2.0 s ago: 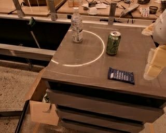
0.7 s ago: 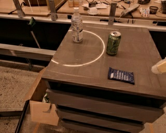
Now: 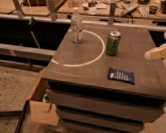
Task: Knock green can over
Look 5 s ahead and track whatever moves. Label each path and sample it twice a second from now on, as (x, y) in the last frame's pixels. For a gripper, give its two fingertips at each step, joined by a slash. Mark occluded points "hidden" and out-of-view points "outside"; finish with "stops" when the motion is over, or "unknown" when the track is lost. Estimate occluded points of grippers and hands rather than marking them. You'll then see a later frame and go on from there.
green soda can: (113, 43) (113, 43) (113, 43) (113, 43) (113, 43) (113, 43) (112, 43) (109, 41) (108, 34) (107, 26) (107, 20)
robot gripper with yellow fingers: (145, 55)/(164, 35) (140, 56)/(159, 35) (126, 58)/(144, 34) (119, 56)/(134, 36) (111, 55)/(125, 37) (108, 52)/(121, 37) (103, 47)/(112, 38) (102, 41)/(107, 34) (101, 35)/(106, 26) (99, 29)/(105, 19) (99, 26)/(103, 13)

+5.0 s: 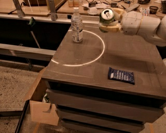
green soda can: (107, 20) (107, 18) (106, 19) (104, 19) (101, 16) (104, 26) (111, 40) (110, 46) (107, 48) (103, 51) (102, 55)
robot gripper with yellow fingers: (99, 26)/(103, 13) (100, 27)/(102, 11) (101, 29)/(101, 12) (102, 31)/(97, 13) (101, 28)/(92, 12) (106, 37)/(95, 23) (114, 50)/(101, 39) (113, 56)/(101, 45) (110, 58)/(98, 48) (106, 61)/(94, 51) (108, 64)/(90, 52)

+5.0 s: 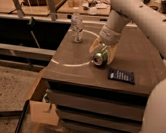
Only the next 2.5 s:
robot gripper with yellow fingers: (108, 64)/(90, 52) (118, 65)/(86, 44) (119, 65)/(86, 43) (123, 63)/(91, 39) (127, 61)/(95, 34) (129, 59)/(99, 32)

